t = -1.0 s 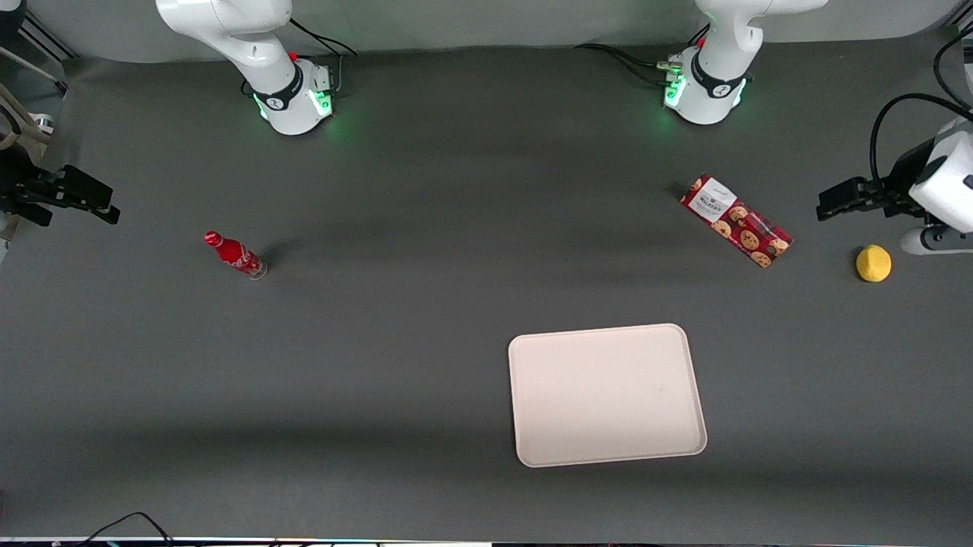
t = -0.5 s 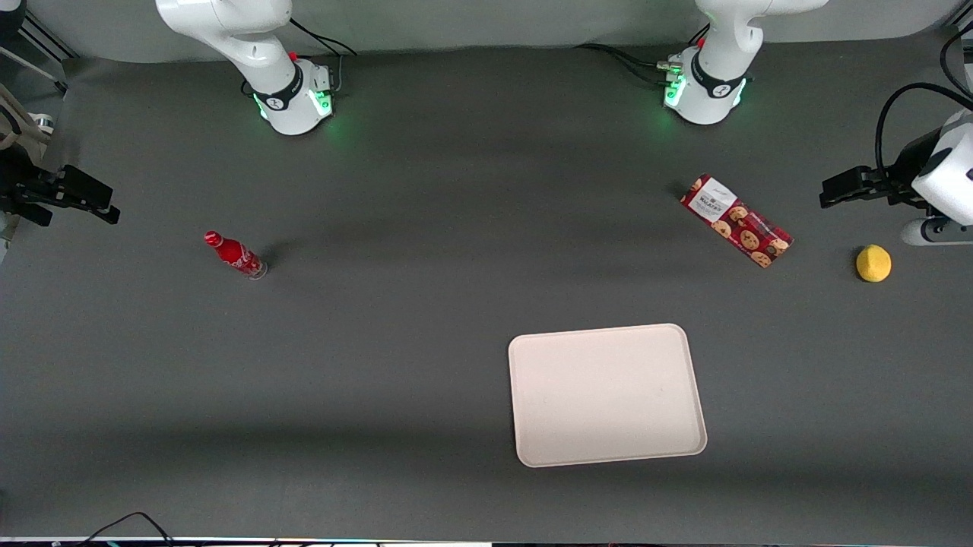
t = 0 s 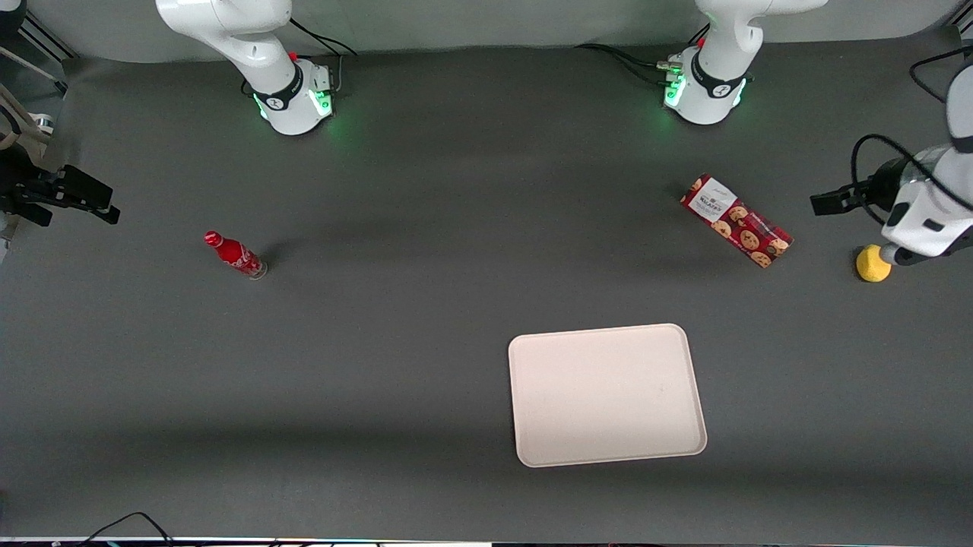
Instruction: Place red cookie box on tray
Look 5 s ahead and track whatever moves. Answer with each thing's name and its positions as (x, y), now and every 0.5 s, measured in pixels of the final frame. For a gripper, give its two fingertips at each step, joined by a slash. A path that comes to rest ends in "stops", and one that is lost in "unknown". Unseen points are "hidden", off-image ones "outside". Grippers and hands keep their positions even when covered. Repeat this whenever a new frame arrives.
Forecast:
red cookie box: (736, 220) (736, 220) (736, 220) (742, 220) (760, 235) (818, 274) (728, 343) (692, 365) (681, 373) stops
gripper: (815, 201)/(869, 183) (754, 218)/(793, 198) (726, 216)/(759, 200) (732, 216)/(740, 212) (754, 232)/(757, 230) (810, 269)/(815, 267) (720, 337)/(726, 336) (684, 359)/(689, 359) (675, 368)/(684, 368) (712, 350)/(760, 347) (830, 220)/(898, 218)

